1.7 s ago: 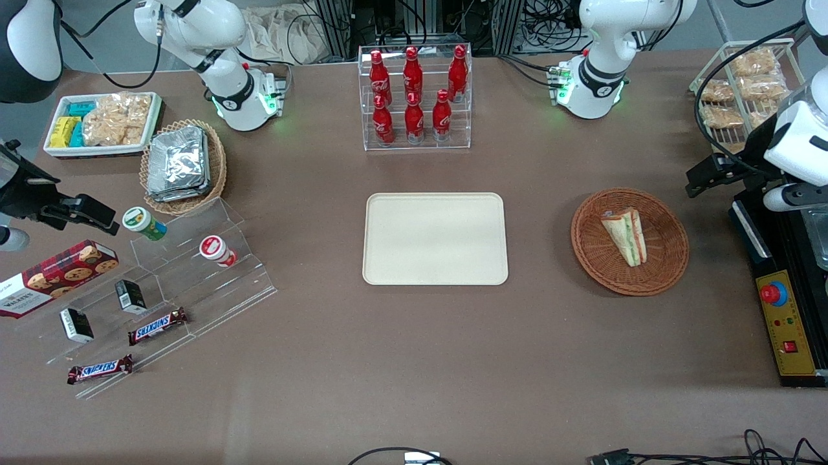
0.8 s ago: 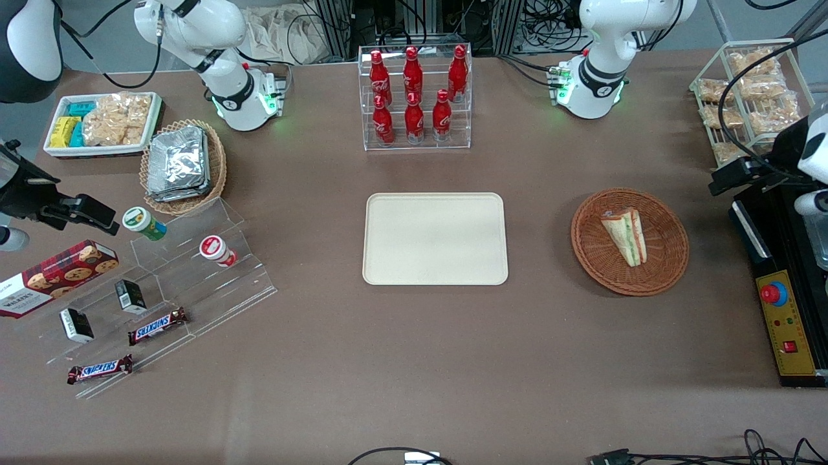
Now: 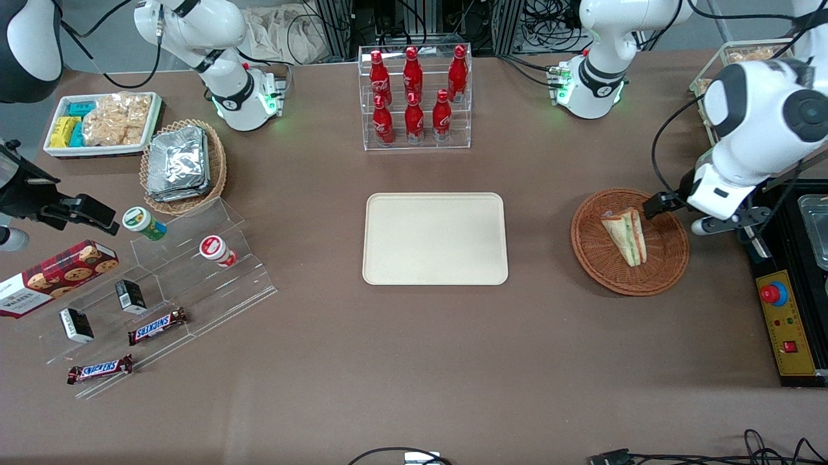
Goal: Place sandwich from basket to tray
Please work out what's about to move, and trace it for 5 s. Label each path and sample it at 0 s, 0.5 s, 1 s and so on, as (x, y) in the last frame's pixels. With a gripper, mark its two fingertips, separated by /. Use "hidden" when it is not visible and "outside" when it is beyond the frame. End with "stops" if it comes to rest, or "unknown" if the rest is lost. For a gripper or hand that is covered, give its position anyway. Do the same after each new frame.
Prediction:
wrapped triangular sandwich: (626, 236) (626, 236) (626, 236) (627, 237) (629, 239) (665, 224) (678, 205) (623, 194) (541, 211) (522, 220) (503, 229)
gripper: (648, 216)/(687, 208) (623, 226)/(657, 219) (616, 232)/(648, 225) (617, 232)/(639, 227) (623, 232)/(633, 230) (650, 224)/(656, 222) (691, 196)/(699, 193) (616, 184)/(624, 180) (527, 206)/(534, 203) (479, 211)/(486, 209) (476, 218)/(482, 217)

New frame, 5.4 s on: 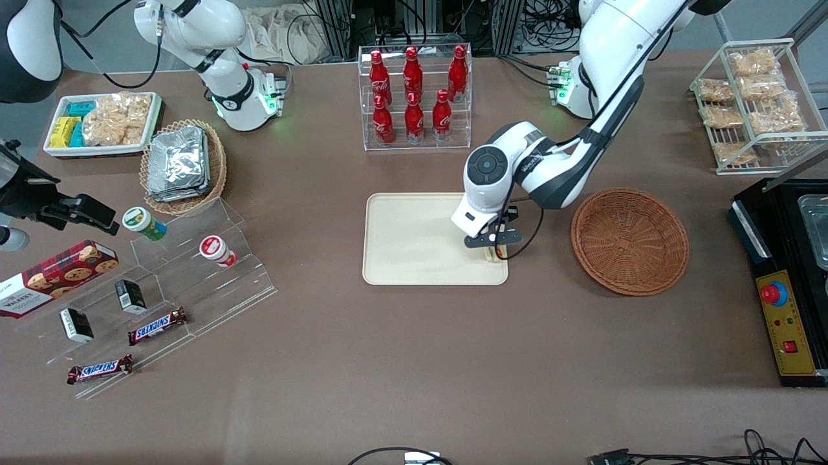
gripper: (487, 226)/(493, 226) (484, 229)/(490, 228) (480, 228)/(490, 228) (469, 229)/(502, 227) (484, 229)/(521, 223) (572, 225)/(617, 212) (670, 232)/(715, 212) (710, 231)/(751, 208) (743, 218)/(784, 196) (705, 197)/(746, 180) (690, 198)/(735, 185)

